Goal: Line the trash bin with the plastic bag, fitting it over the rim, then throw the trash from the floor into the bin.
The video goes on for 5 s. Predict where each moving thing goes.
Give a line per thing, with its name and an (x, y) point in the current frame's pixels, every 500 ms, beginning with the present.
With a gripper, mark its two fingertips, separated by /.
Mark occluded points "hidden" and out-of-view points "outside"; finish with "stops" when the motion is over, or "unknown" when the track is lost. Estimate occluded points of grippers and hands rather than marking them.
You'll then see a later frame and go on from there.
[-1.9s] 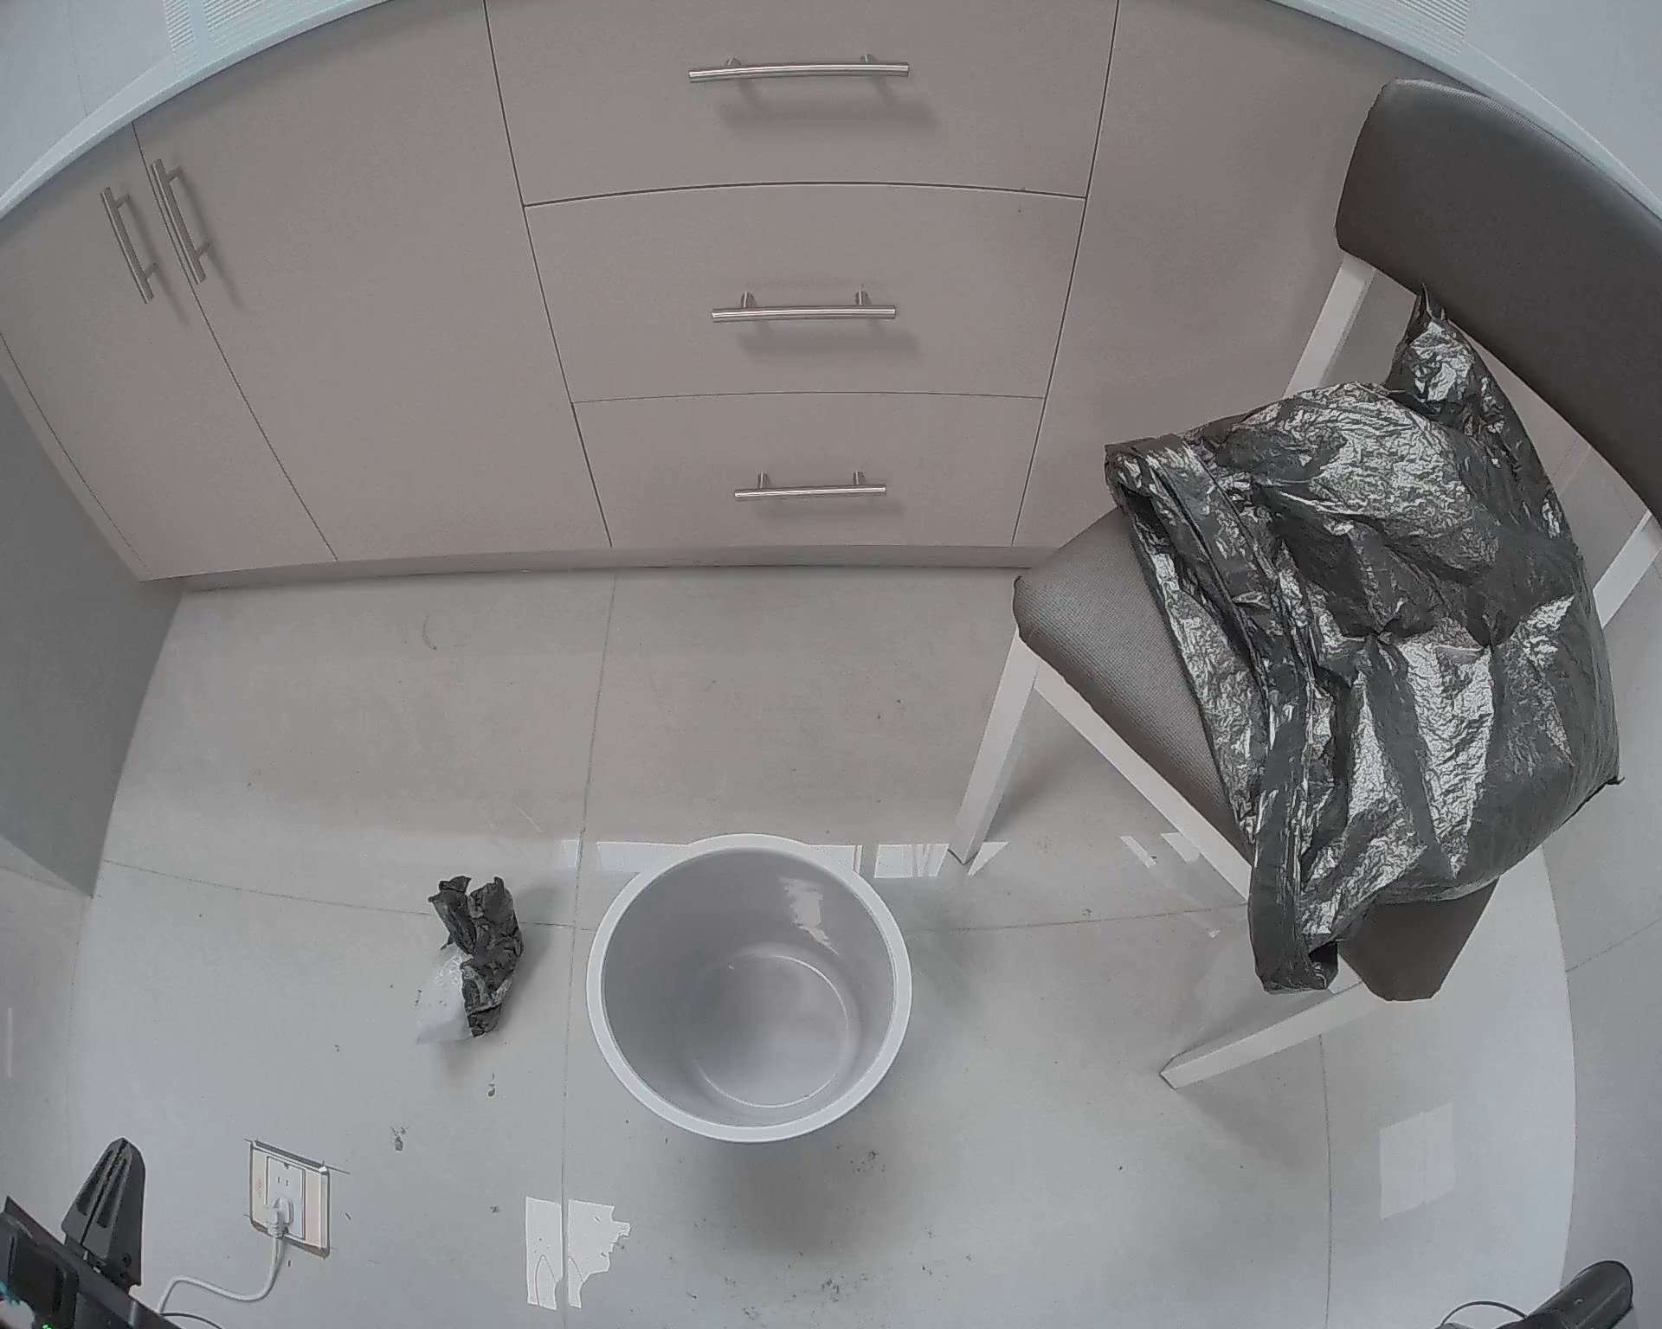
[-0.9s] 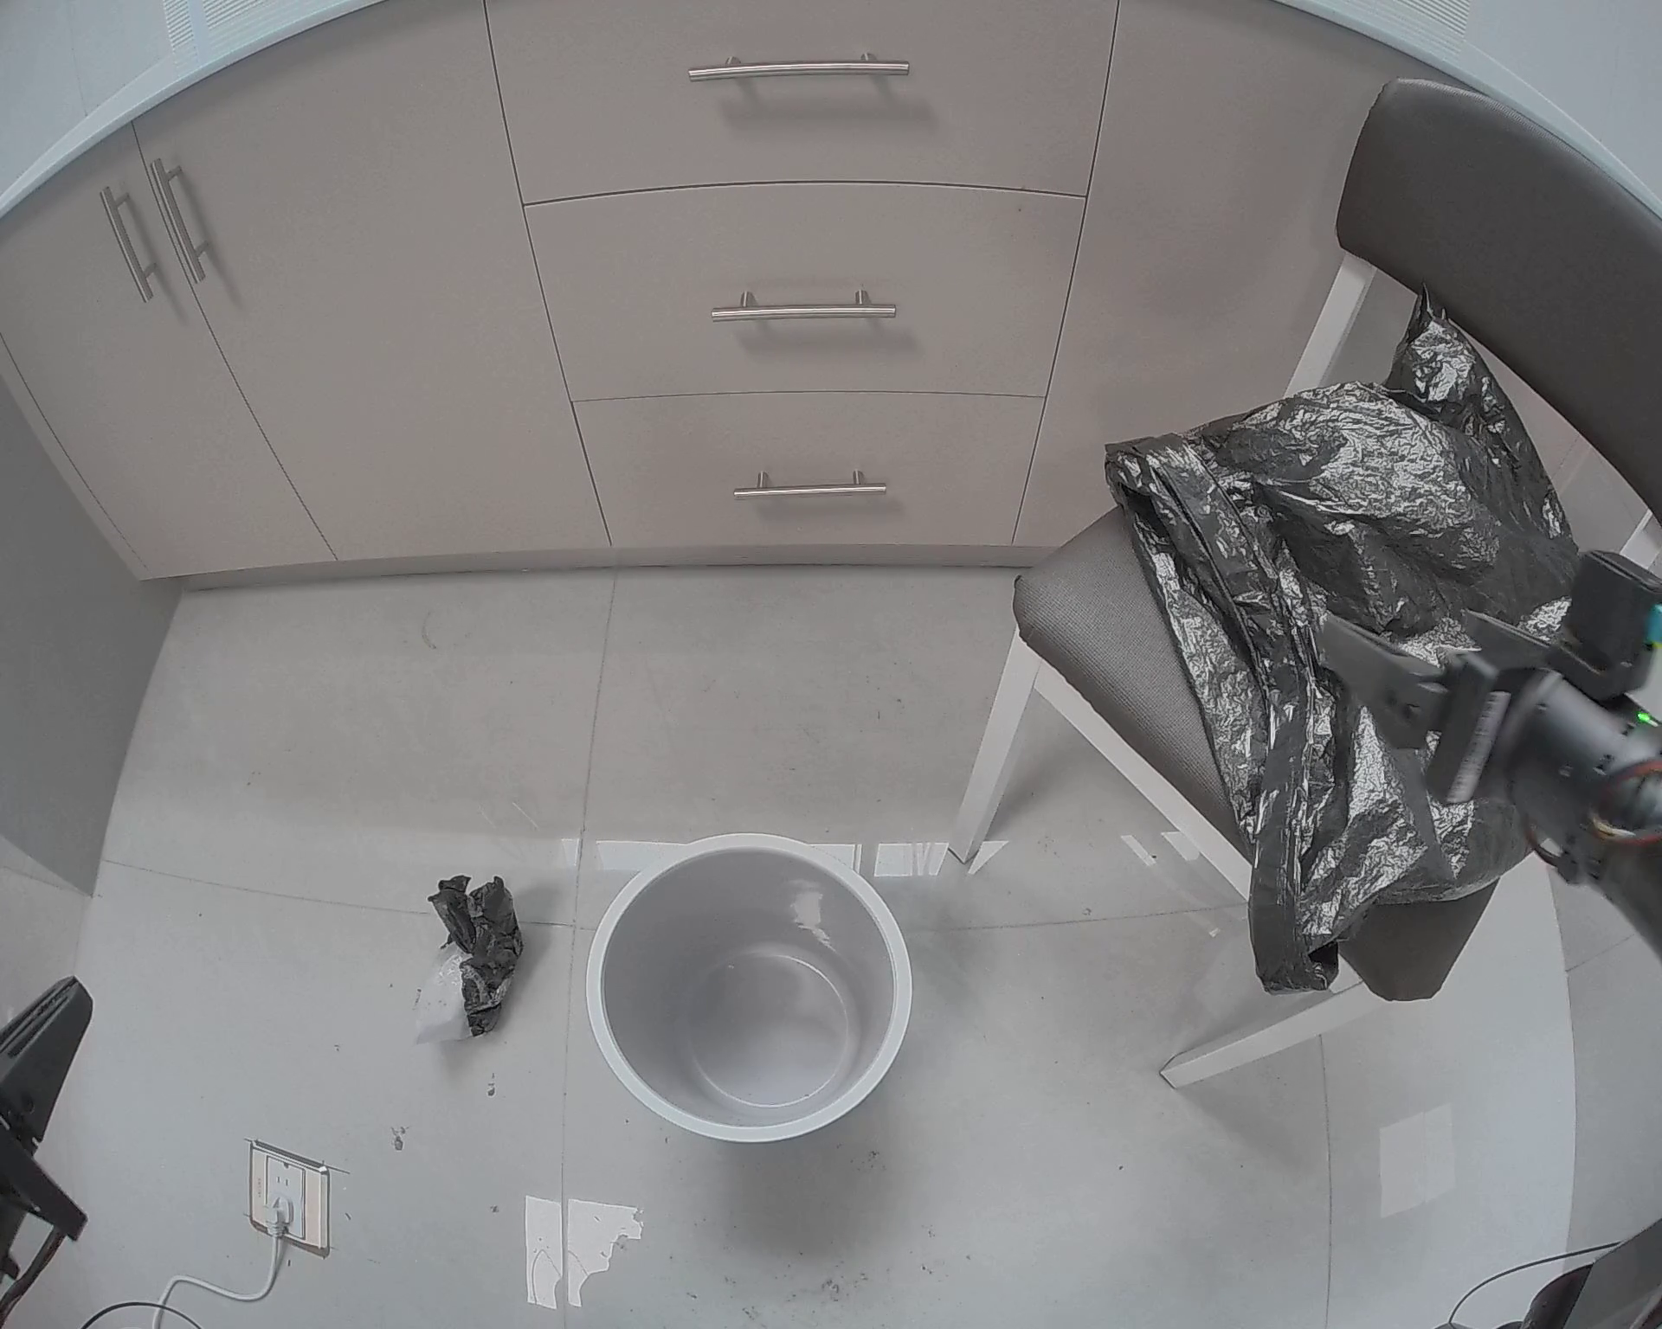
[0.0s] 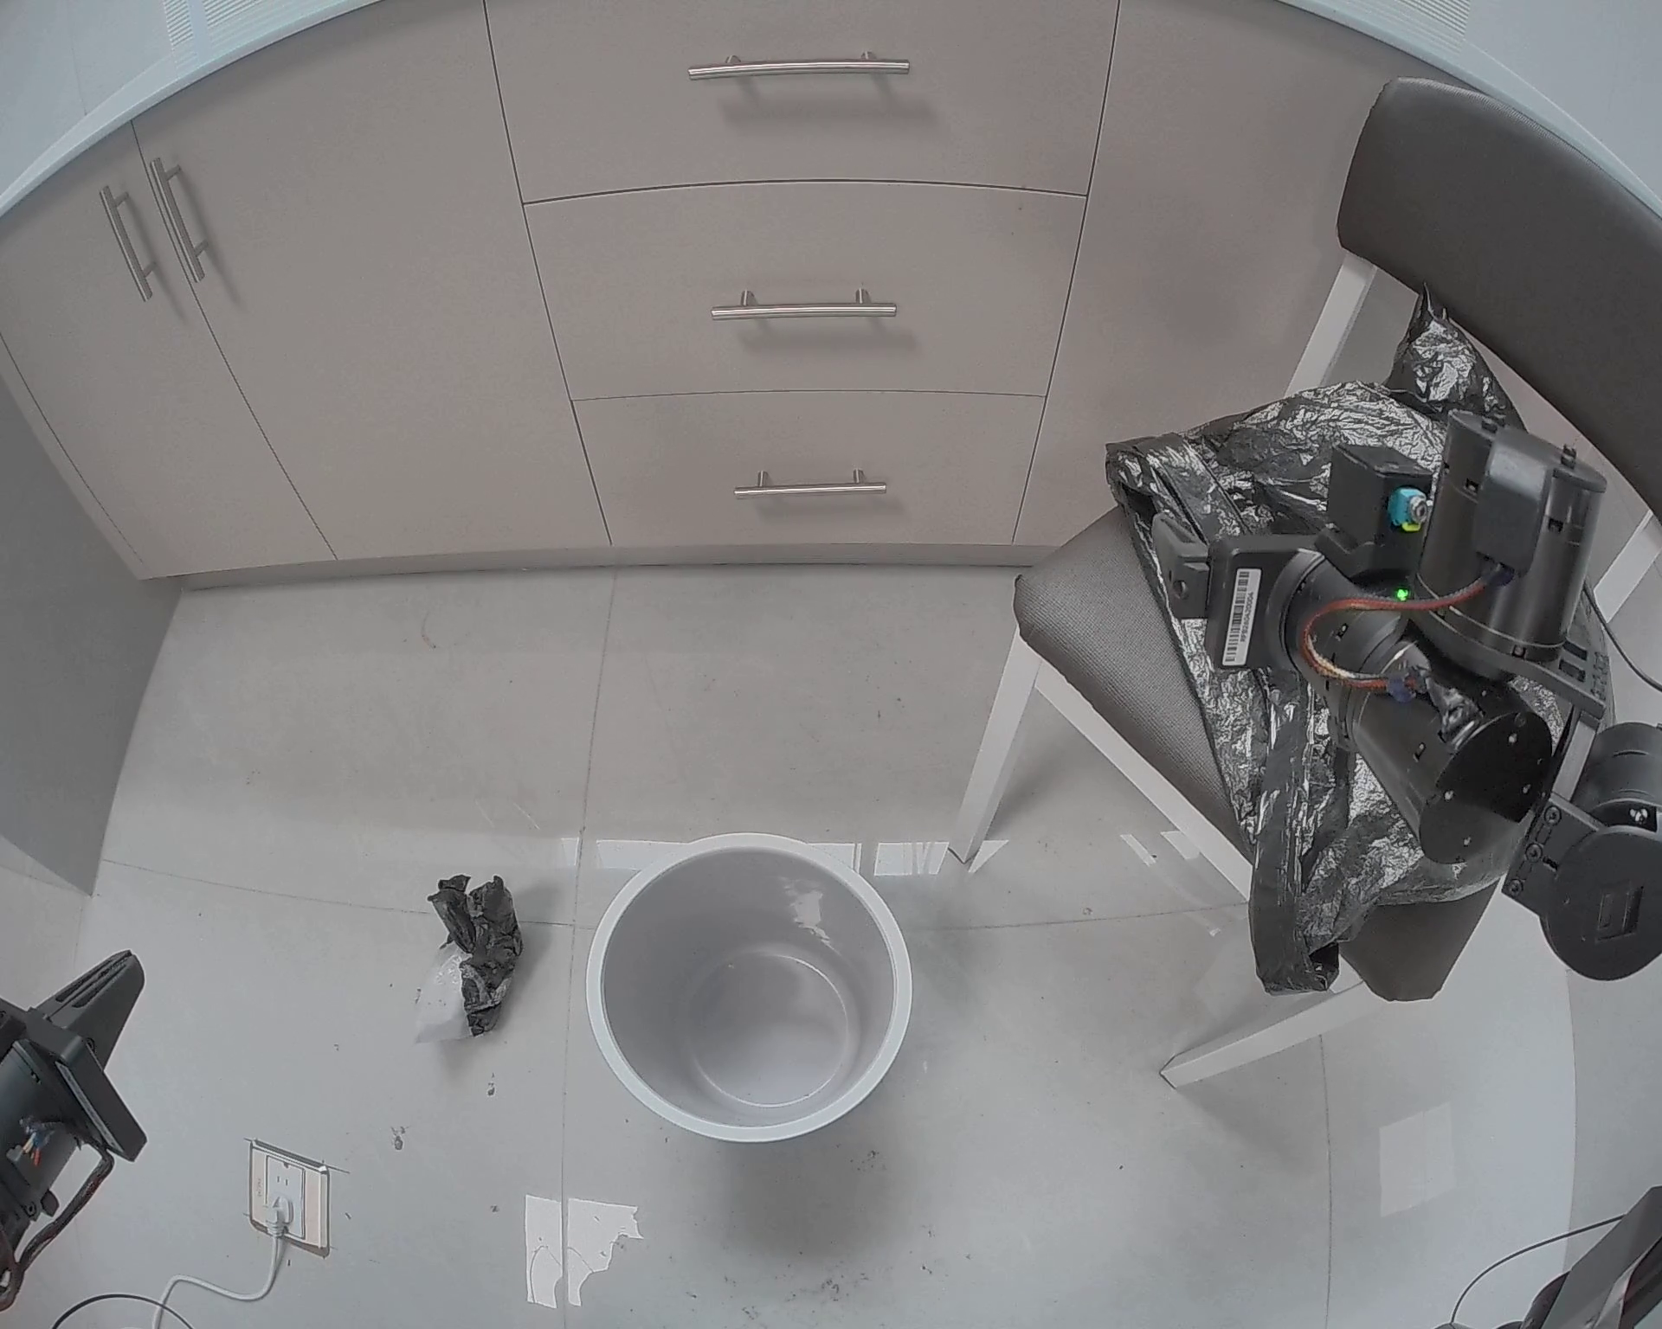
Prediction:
black plastic bag: (1379, 641) (1379, 641) (1379, 641) (1379, 641) (1380, 640) (1385, 638) (1374, 636) (1336, 636) (1298, 636) (1256, 601) (1212, 544)
robot's left gripper: (132, 962)/(137, 964) (141, 969)/(145, 970) (144, 972)/(148, 973) (149, 979)/(153, 980) (145, 972)/(149, 973) (142, 978)/(147, 980) (151, 989)/(156, 991) (184, 1009)/(189, 1012) (253, 1059)/(257, 1063) (407, 925)/(411, 926) (575, 800)/(582, 801)
robot's right gripper: (1172, 509)/(1339, 513) (1180, 502)/(1329, 521) (1162, 489)/(1305, 503) (1168, 493)/(1305, 504) (1195, 489)/(1332, 500) (1205, 510)/(1334, 518) (1265, 495)/(1272, 496) (1239, 491)/(1245, 493) (1249, 479)/(1250, 485) (1329, 496)/(1324, 505) (1356, 305)/(1351, 318)

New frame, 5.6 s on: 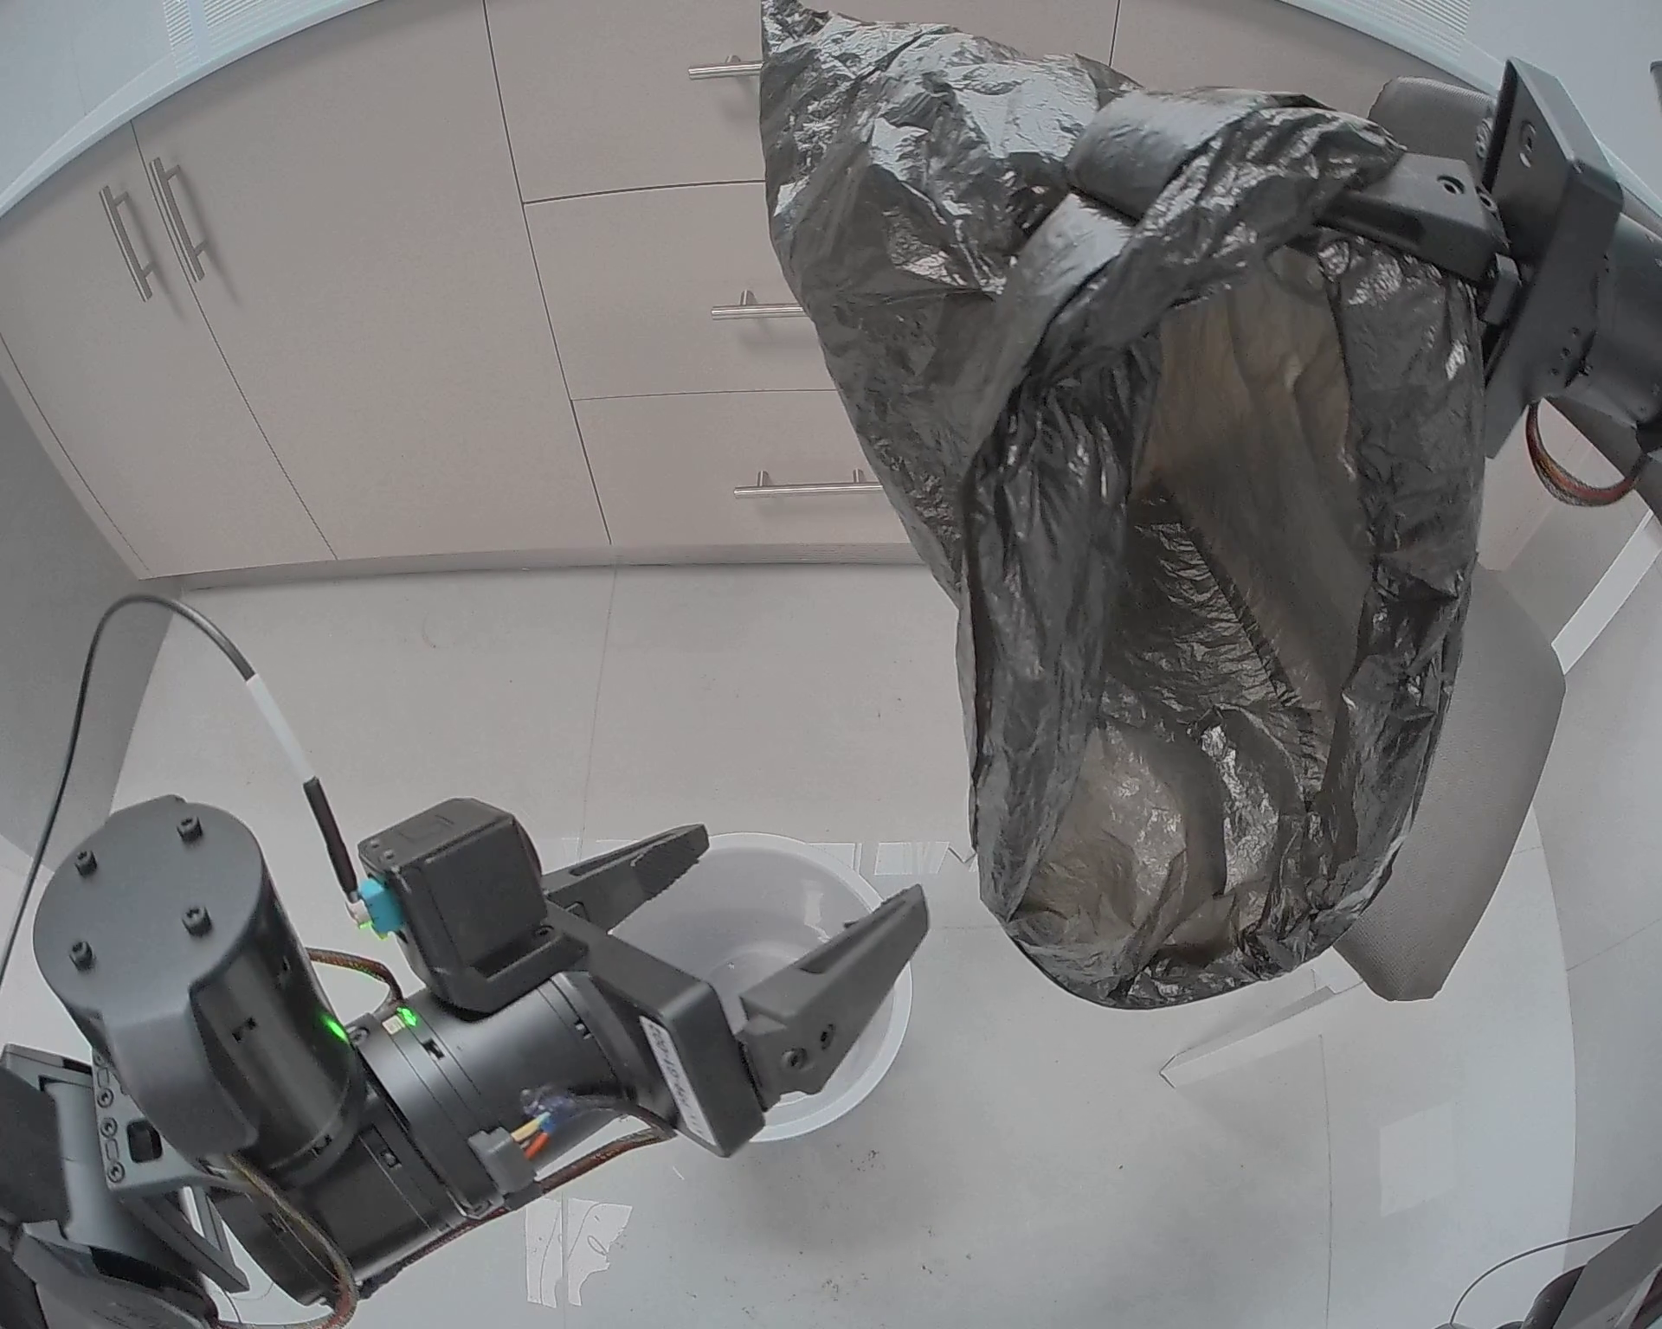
black plastic bag: (1158, 475) (1129, 461) (1101, 447) (1080, 434) (1091, 423) (1023, 545) (888, 566) (784, 537) (762, 665) (739, 745) (715, 792)
robot's left gripper: (703, 841)/(913, 901) (825, 903)/(1032, 969) (903, 865)/(1105, 914) (895, 859)/(1091, 897) (917, 867)/(1064, 894) (951, 906)/(960, 908) (822, 867)/(831, 868) (631, 746)/(639, 746) (545, 748)/(552, 749) (549, 865)/(555, 866) (502, 872)/(508, 873)
robot's right gripper: (1208, 138)/(1208, 151) (1079, 80)/(1081, 93) (1071, 50)/(1073, 64) (1089, 30)/(1090, 44) (1102, 32)/(1103, 47) (1049, 210)/(1052, 221) (969, 341)/(974, 350) (922, 377)/(928, 386) (913, 609)/(919, 614) (867, 837)/(875, 840) (823, 849)/(832, 851)

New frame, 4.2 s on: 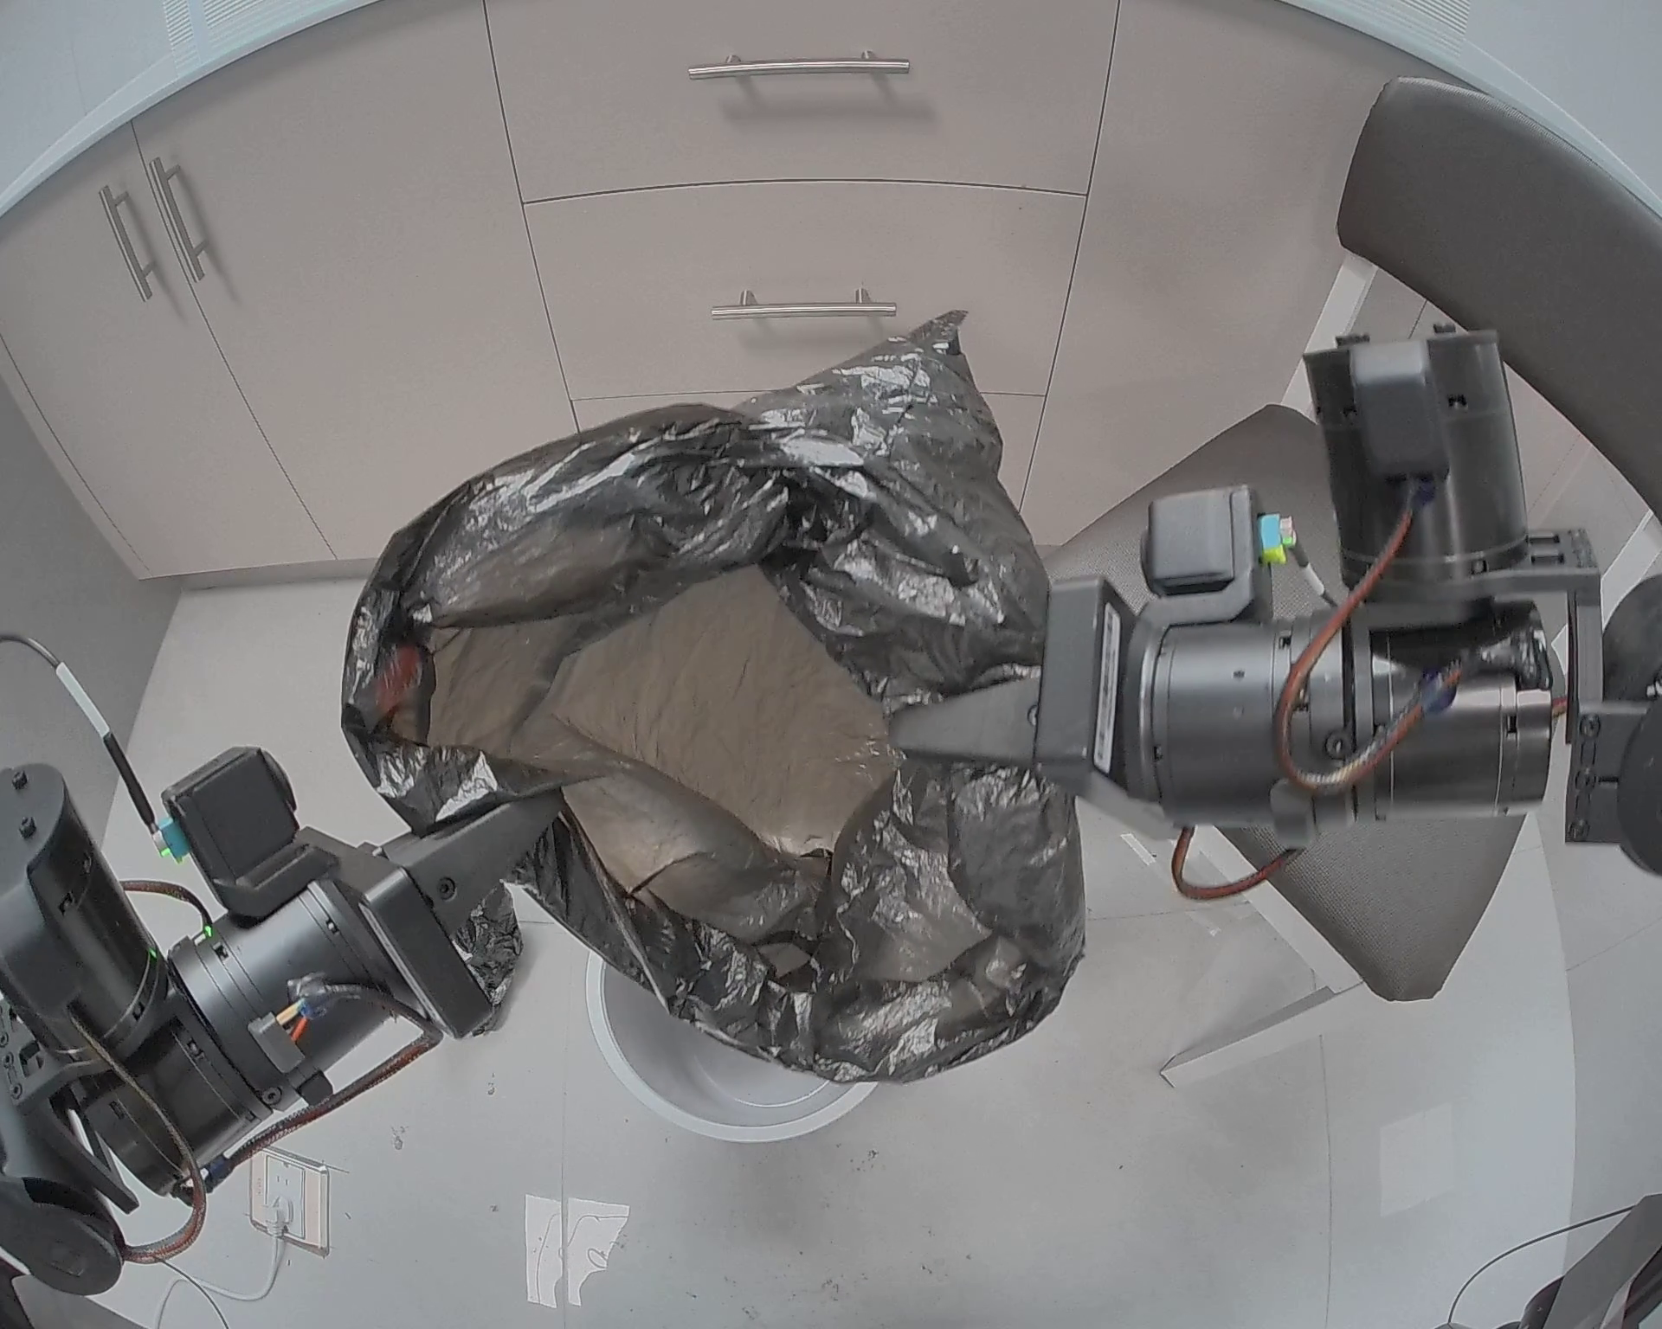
black plastic bag: (753, 716) (729, 764) (706, 811) (679, 883) (666, 928) (686, 938) (707, 954) (724, 968) stops
robot's left gripper: (544, 786)/(550, 787) (532, 862)/(538, 863) (489, 896)/(494, 897) (486, 959)/(493, 961) (516, 980)/(522, 981) (549, 1031)/(555, 1031) (574, 1022)/(580, 1022) (568, 1065)/(573, 1065) (543, 1085)/(549, 1086) (539, 1087)/(544, 1088) (547, 1098)/(553, 1099)
robot's right gripper: (894, 712)/(902, 716) (860, 816)/(867, 819) (804, 884)/(813, 885) (737, 931)/(746, 931) (748, 940)/(756, 939) (781, 938)/(789, 937) (795, 932)/(802, 931) (806, 983)/(813, 982) (809, 980)/(816, 979) (840, 1009)/(847, 1007) (848, 1018)/(854, 1017)

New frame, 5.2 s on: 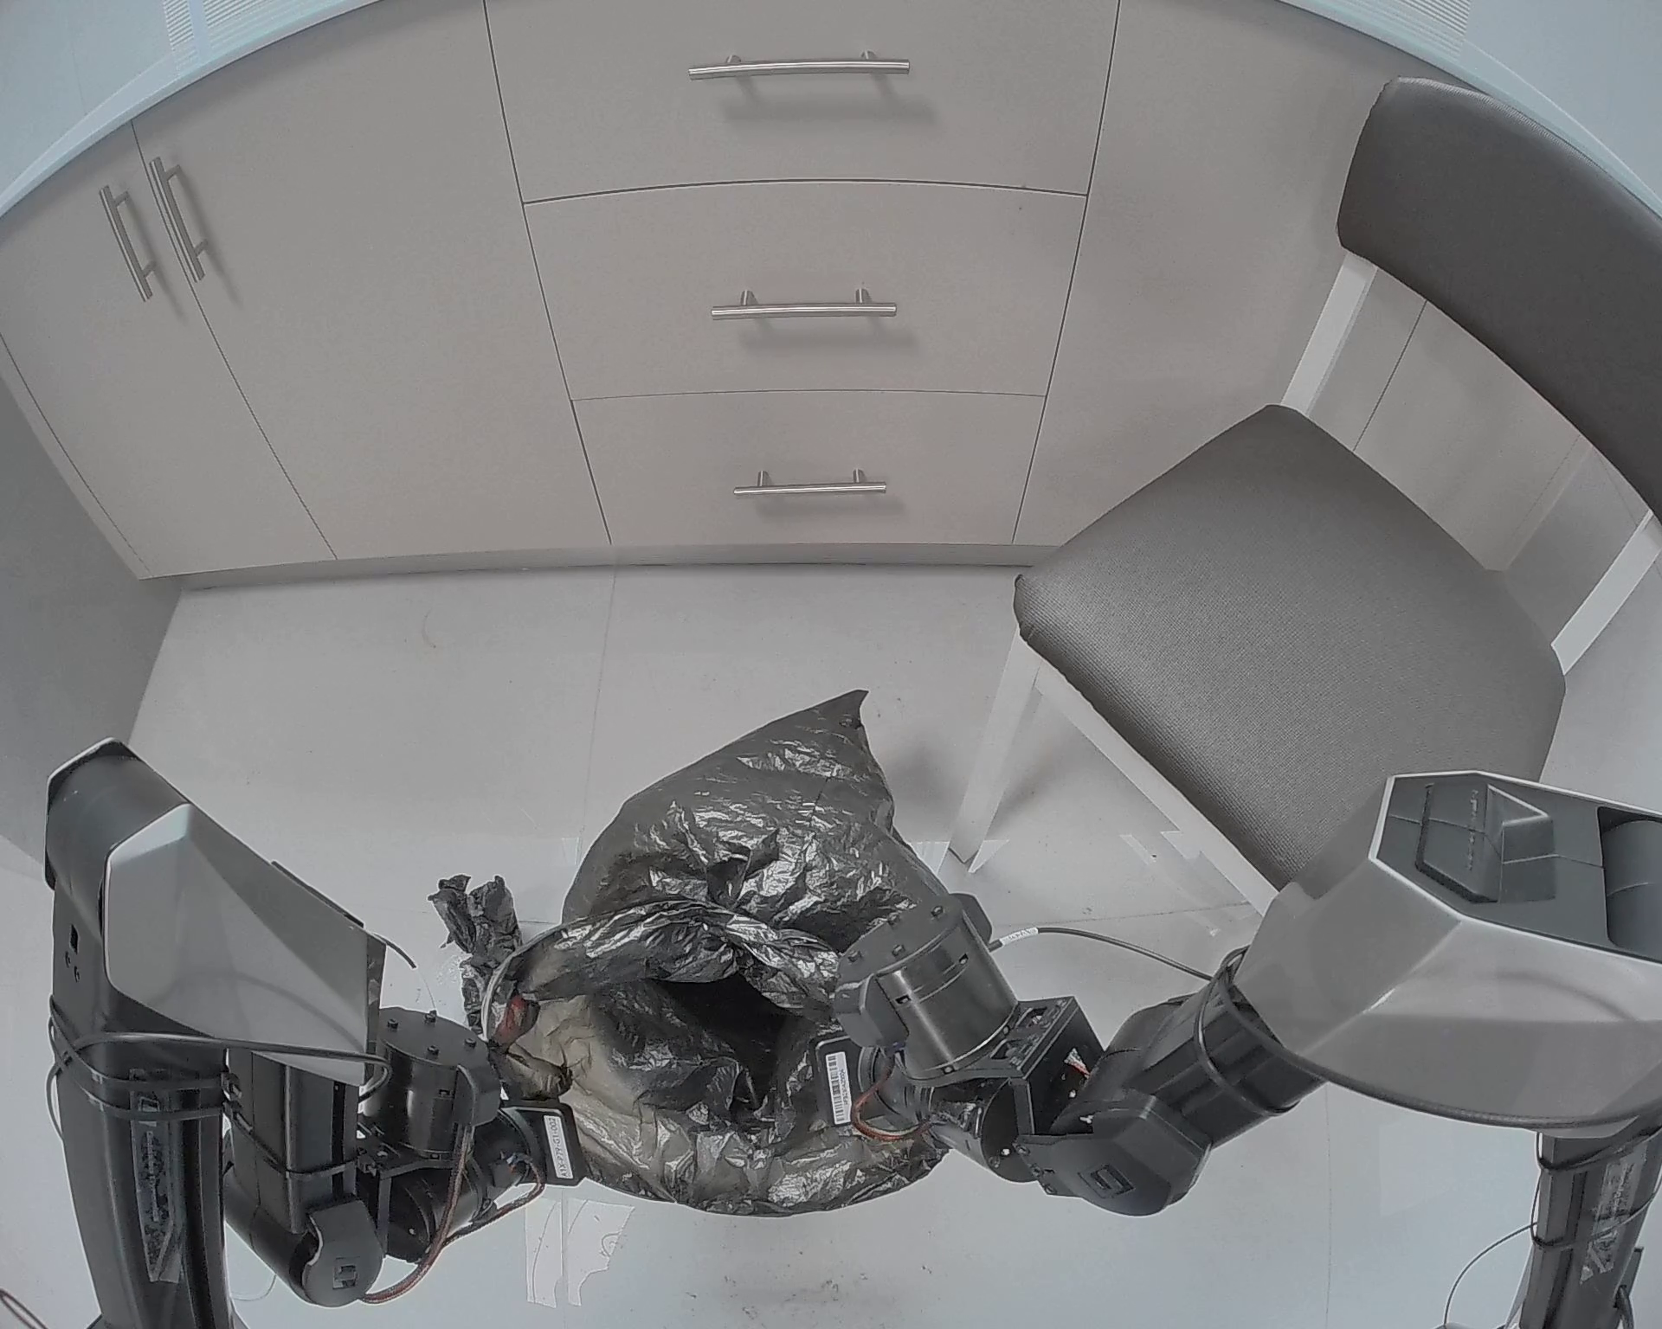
black plastic bag: (737, 968) (745, 960) (752, 958) (758, 955) (761, 950) (769, 950) stops
robot's left gripper: (549, 1100)/(554, 1101) (522, 1095)/(591, 1099) (490, 1042)/(609, 1042) (497, 948)/(615, 940) (481, 987)/(600, 980) (478, 943)/(595, 929) (467, 868)/(578, 843) (477, 939)/(586, 913) (518, 1008)/(581, 928) (616, 991)/(668, 902) (643, 995)/(700, 909)
robot's right gripper: (851, 1018)/(857, 1016) (855, 1016)/(861, 1015) (857, 1015)/(863, 1013) (856, 1013)/(862, 1011) (829, 1036)/(836, 1034) (771, 1076)/(778, 1074) (745, 1097)/(752, 1094) (743, 1096)/(750, 1094) (738, 1089)/(745, 1087) stops

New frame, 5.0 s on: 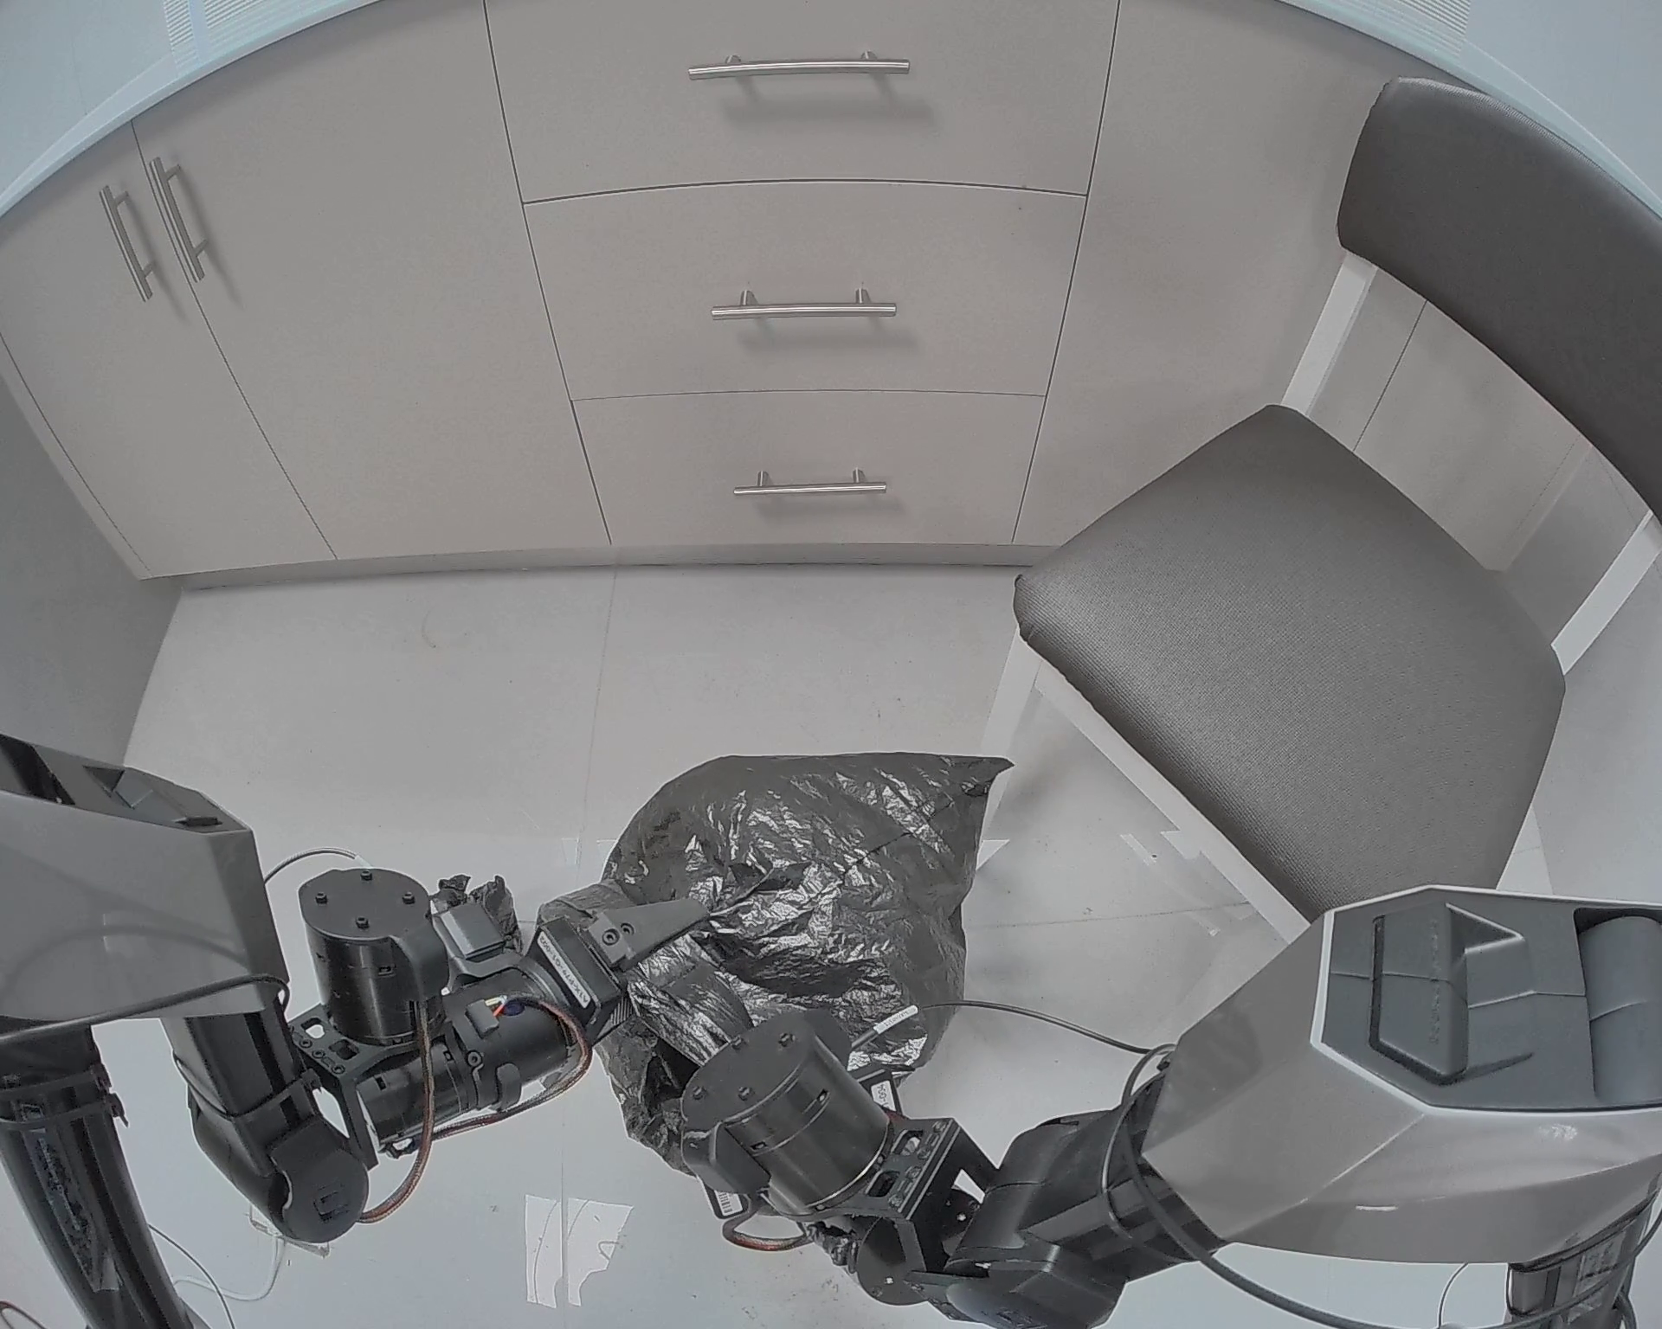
black plastic bag: (776, 950) (774, 950) (769, 945) (769, 947) (769, 953) (753, 963) (745, 971) (745, 971) (744, 976) (739, 985) (718, 1003)
robot's left gripper: (643, 995)/(700, 909) (671, 967)/(689, 942) (669, 961)/(672, 957) (670, 955)/(673, 952) (695, 992)/(700, 991) (670, 1025)/(675, 1025) (653, 1056)/(658, 1057) stops
robot's right gripper: (737, 1081)/(744, 1079) (734, 1073)/(741, 1071) (739, 1074)/(745, 1072) (666, 1091)/(818, 1041) (700, 954)/(865, 921) (775, 826)/(939, 819) (826, 780)/(973, 780) (863, 769)/(1002, 777) (840, 792)/(970, 796) (893, 812)/(899, 812) (809, 920)/(816, 919)

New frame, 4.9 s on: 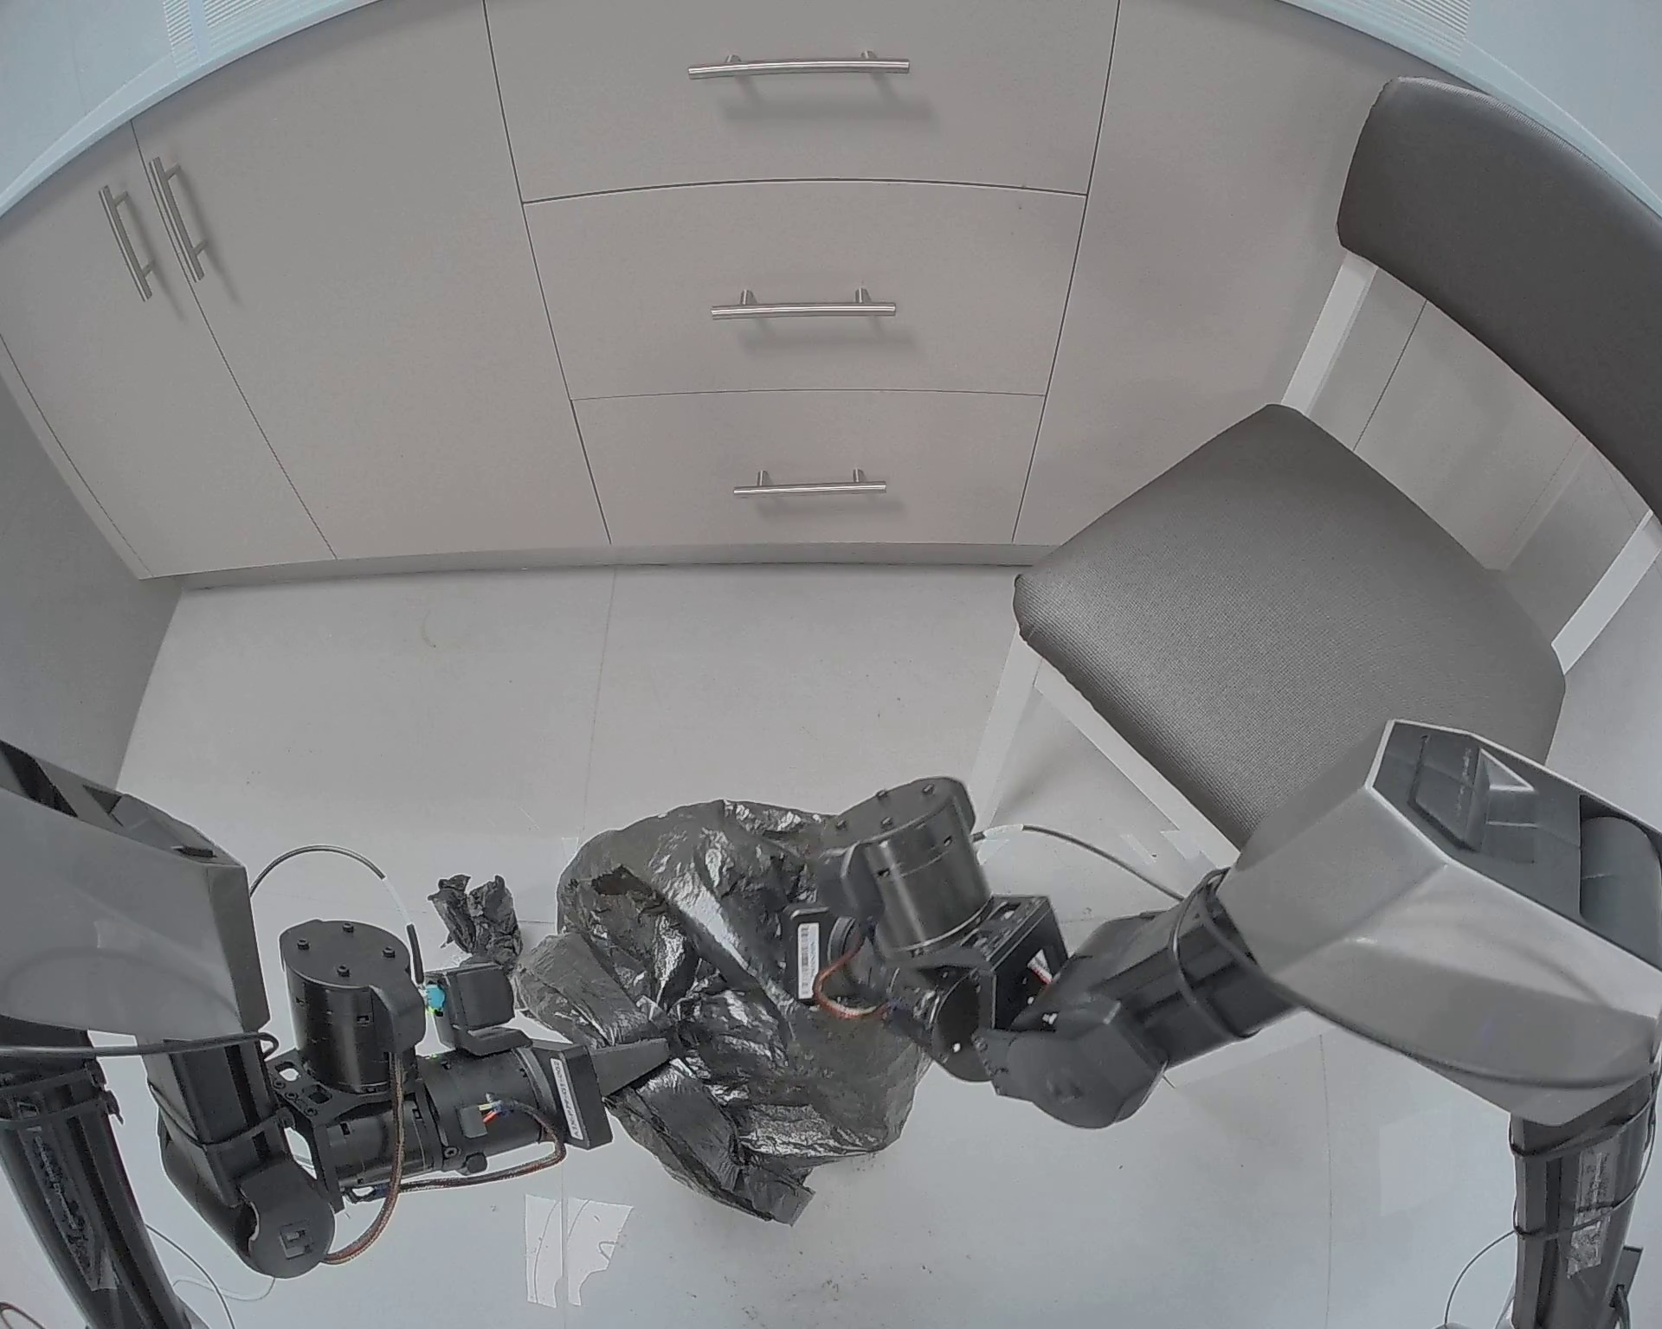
robot's right gripper: (828, 893)/(835, 892) (796, 974)/(803, 973) (796, 982)/(802, 981) (792, 980)/(797, 978) (787, 970)/(792, 969) (750, 973)/(822, 954) (750, 975)/(879, 942) (803, 969)/(942, 938) (897, 1055)/(1046, 1006) (822, 1081)/(965, 1026) (777, 1083)/(914, 1027)

